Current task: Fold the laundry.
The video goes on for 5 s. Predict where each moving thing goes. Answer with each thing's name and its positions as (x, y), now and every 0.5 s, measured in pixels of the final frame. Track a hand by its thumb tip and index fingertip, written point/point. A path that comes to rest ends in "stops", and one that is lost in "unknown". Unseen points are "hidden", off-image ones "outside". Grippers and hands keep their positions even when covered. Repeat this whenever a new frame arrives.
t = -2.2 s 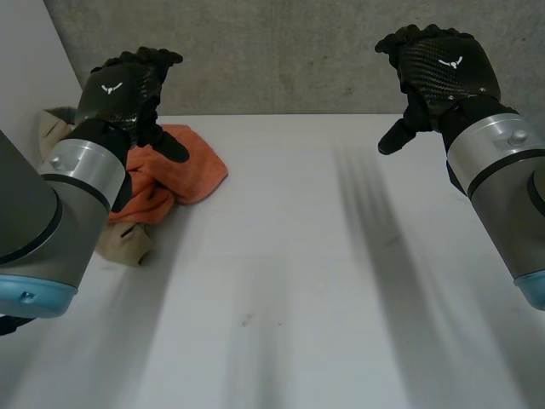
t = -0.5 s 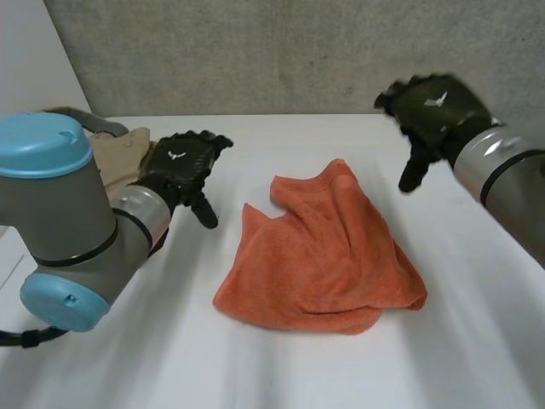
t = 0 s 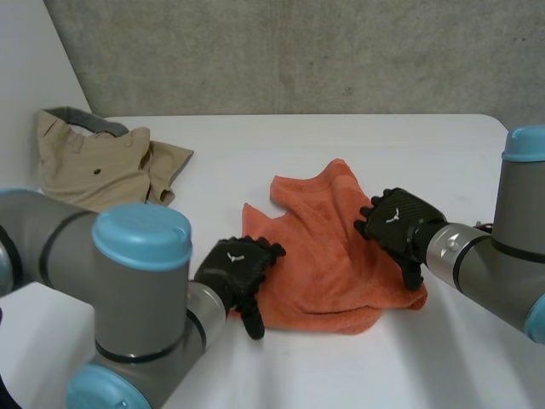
orange towel: (322, 257) (310, 176) (300, 128) (301, 212) (300, 258) (290, 153) (297, 166) (309, 209) (321, 251) (324, 261) (324, 263)
left robot hand: (257, 335)/(284, 252) (230, 178)/(245, 124) (212, 82)/(221, 48) (232, 227)/(252, 183) (243, 317)/(271, 265) (217, 188)/(240, 135) (208, 190)/(238, 131) (205, 225)/(242, 158) (202, 261)/(246, 185) (210, 289)/(261, 219) (214, 293)/(266, 223)
right robot hand: (414, 285)/(357, 225) (404, 192)/(371, 145) (389, 129)/(372, 90) (349, 184)/(318, 136) (318, 209)/(279, 155) (326, 109)/(302, 70) (354, 132)/(329, 88) (388, 186)/(357, 132) (422, 239)/(385, 175) (422, 266)/(382, 208) (407, 268)/(377, 221)

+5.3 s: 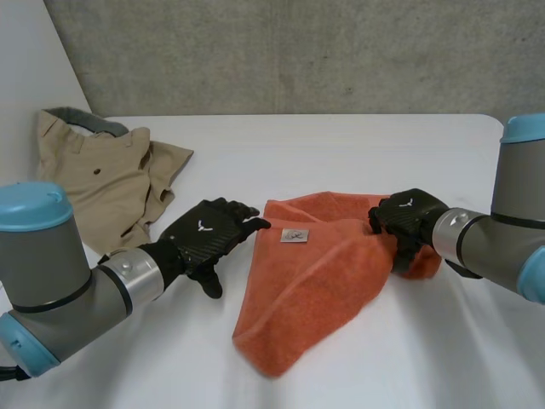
orange towel: (324, 264) (380, 226) (371, 249) (348, 241) (312, 204) (294, 172) (277, 139) (305, 182) (334, 226) (343, 247) (337, 243)
left robot hand: (216, 295)/(269, 225) (232, 297)/(287, 230) (294, 243)/(325, 162) (276, 214)/(287, 172) (218, 164)/(221, 138) (178, 161)/(180, 135) (139, 158)/(140, 132) (158, 184)/(160, 147) (177, 210)/(181, 163) (190, 276)/(205, 221) (178, 268)/(181, 236)
right robot hand: (399, 269)/(375, 228) (411, 172)/(392, 145) (385, 203)/(362, 172) (386, 207)/(364, 178) (406, 185)/(386, 158) (418, 169)/(399, 143) (430, 153)/(411, 128) (438, 162)/(420, 138) (445, 170)/(428, 148) (448, 196)/(431, 172) (456, 207)/(437, 181)

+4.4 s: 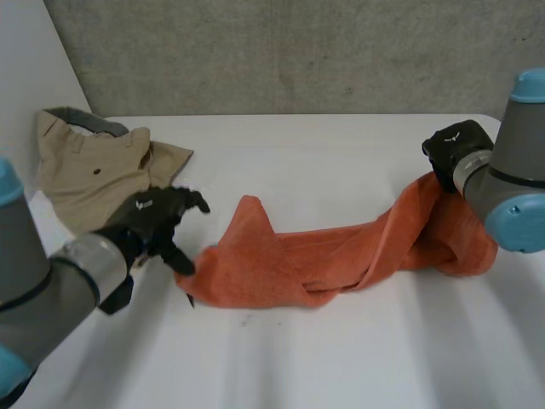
orange towel: (345, 245) (336, 255) (341, 194) (329, 223) (322, 241) (321, 242) (320, 242) (320, 237) (320, 214) (323, 207) (328, 217)
left robot hand: (190, 271)/(207, 210) (191, 296)/(195, 262) (129, 158)/(126, 130) (157, 189)/(156, 142) (177, 213)/(181, 159) (185, 227)/(198, 183) (190, 232)/(205, 195) (187, 217)/(200, 187) (159, 154)/(167, 130) (142, 124)/(148, 105) (142, 136)/(147, 118)
right robot hand: (450, 189)/(433, 166) (441, 222)/(423, 196) (513, 149)/(491, 119) (472, 184)/(453, 158) (446, 210)/(427, 186) (442, 224)/(423, 198) (440, 232)/(420, 204) (447, 219)/(427, 191) (484, 144)/(466, 114) (501, 120)/(482, 92) (493, 153)/(473, 129)

